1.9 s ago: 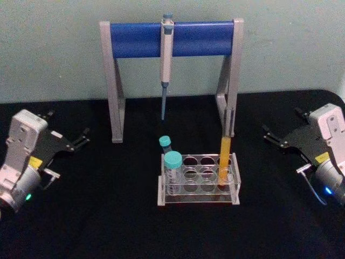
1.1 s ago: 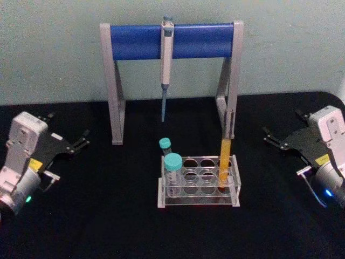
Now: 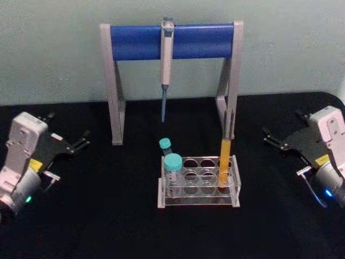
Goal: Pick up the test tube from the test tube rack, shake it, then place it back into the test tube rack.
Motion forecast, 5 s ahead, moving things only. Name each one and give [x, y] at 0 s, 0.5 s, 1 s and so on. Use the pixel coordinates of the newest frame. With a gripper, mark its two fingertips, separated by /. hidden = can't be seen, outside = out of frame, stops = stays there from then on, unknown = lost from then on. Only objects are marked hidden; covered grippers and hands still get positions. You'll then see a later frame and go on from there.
robot's right gripper: [268, 132]/[298, 115] [266, 132]/[297, 115] [255, 137]/[285, 122] [246, 151]/[273, 137] [237, 152]/[263, 137] [229, 148]/[251, 132] [219, 148]/[240, 132] [214, 150]/[234, 134] [215, 148]/[232, 134] [221, 144]/[228, 138] [223, 143]/[227, 139]

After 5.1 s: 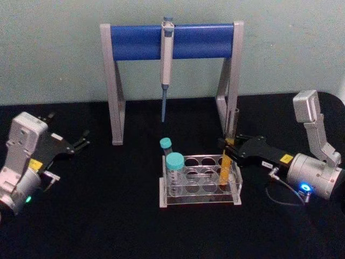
glass test tube with orange liquid: [229, 147] [225, 144] [222, 128] [219, 109] [210, 97] [221, 100] [222, 100] [220, 98] [221, 102] [219, 115] [205, 111]
robot's right gripper: [223, 143]/[227, 139] [218, 144]/[223, 139] [219, 131]/[224, 126] [215, 109]/[220, 103] [202, 97]/[207, 91] [213, 99]/[219, 93] [211, 115]/[216, 110] [197, 104]/[203, 99] [215, 100]/[221, 96] [212, 116]/[217, 111] [196, 106]/[201, 101]

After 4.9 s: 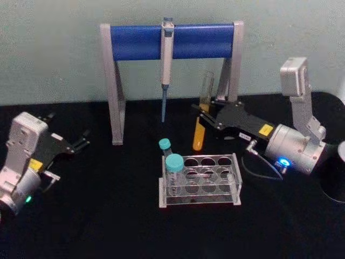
glass test tube with orange liquid: [203, 111] [214, 108] [224, 105] [230, 110] [216, 110] [216, 97] [217, 99] [219, 100] [223, 111] [228, 127] [228, 128]
robot's right gripper: [196, 110]/[201, 104] [207, 100]/[213, 96] [214, 99]/[220, 95] [226, 109]/[232, 104] [205, 110]/[211, 105] [211, 97]/[216, 93] [213, 97]/[219, 92] [213, 98]/[219, 93] [214, 112]/[220, 107] [220, 122]/[226, 116] [222, 123]/[229, 117]

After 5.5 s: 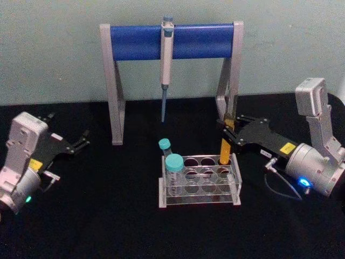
glass test tube with orange liquid: [229, 129] [227, 133] [227, 136] [226, 140] [226, 144] stops
robot's right gripper: [222, 124]/[228, 119] [220, 130]/[226, 125] [220, 135]/[226, 130] [220, 139]/[226, 135] [219, 144]/[225, 140] [219, 145]/[225, 141] [214, 148]/[228, 137] [210, 152]/[233, 134] [215, 155]/[240, 138] [240, 160]/[268, 144] [255, 155]/[286, 141]

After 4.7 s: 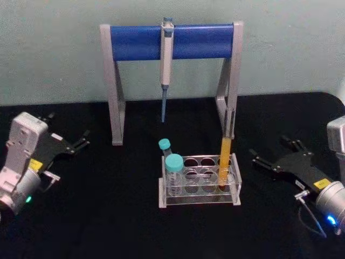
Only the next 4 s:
robot's right gripper: [253, 155]/[282, 142] [252, 158]/[282, 144] [246, 162]/[275, 148] stops

